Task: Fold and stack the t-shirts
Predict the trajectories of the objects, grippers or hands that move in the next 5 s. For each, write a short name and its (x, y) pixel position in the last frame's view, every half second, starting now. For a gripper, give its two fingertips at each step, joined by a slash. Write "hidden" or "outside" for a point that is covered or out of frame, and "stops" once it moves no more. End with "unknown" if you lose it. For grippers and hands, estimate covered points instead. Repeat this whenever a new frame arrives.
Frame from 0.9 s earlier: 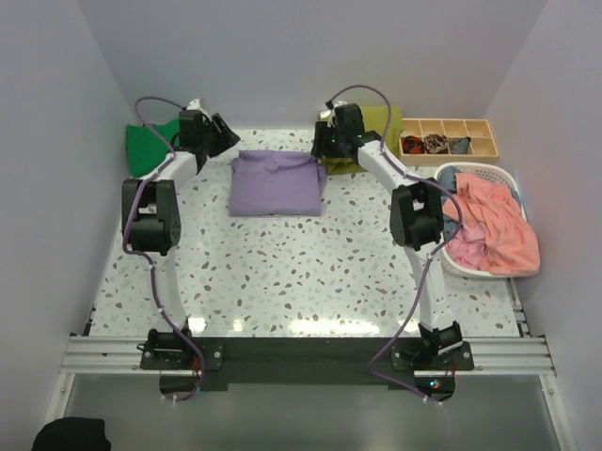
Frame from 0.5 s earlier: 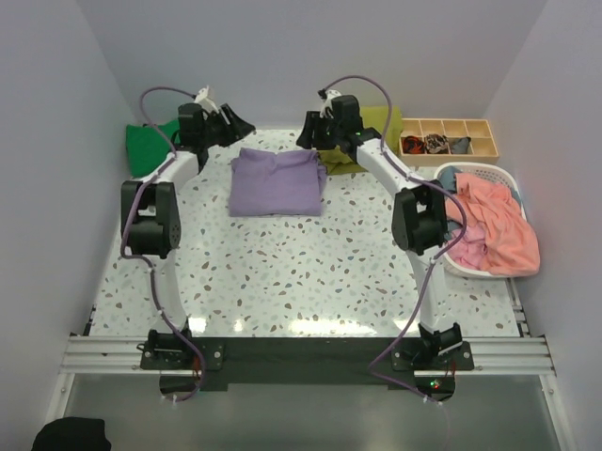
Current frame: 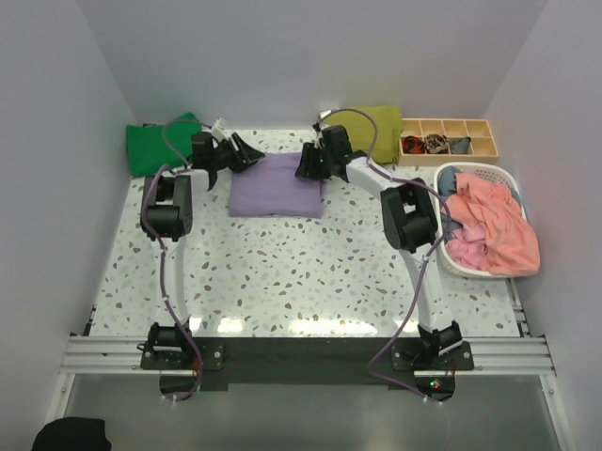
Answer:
purple t-shirt: (277, 184) (276, 184) (276, 184) (279, 185) (271, 177) (166, 117) (155, 141) (202, 103) (223, 112) (175, 135) (171, 140)
robot's left gripper: (256, 159)/(263, 155) (234, 158)/(243, 153) (218, 176)/(232, 167) (257, 182)/(272, 178) (267, 175)/(268, 175) (163, 94)/(164, 94) (155, 145)/(156, 145) (189, 92)/(190, 92) (208, 88)/(208, 88) (151, 130)/(162, 123) (115, 108)/(145, 100)
robot's right gripper: (297, 175)/(308, 176) (314, 187)/(326, 187) (328, 180)/(341, 180) (338, 189)/(351, 189) (342, 197)/(354, 196) (341, 197)/(353, 197) (340, 202)/(352, 201) (336, 203)/(348, 203) (335, 204)/(347, 204) (334, 204)/(345, 204) (337, 208)/(350, 208)

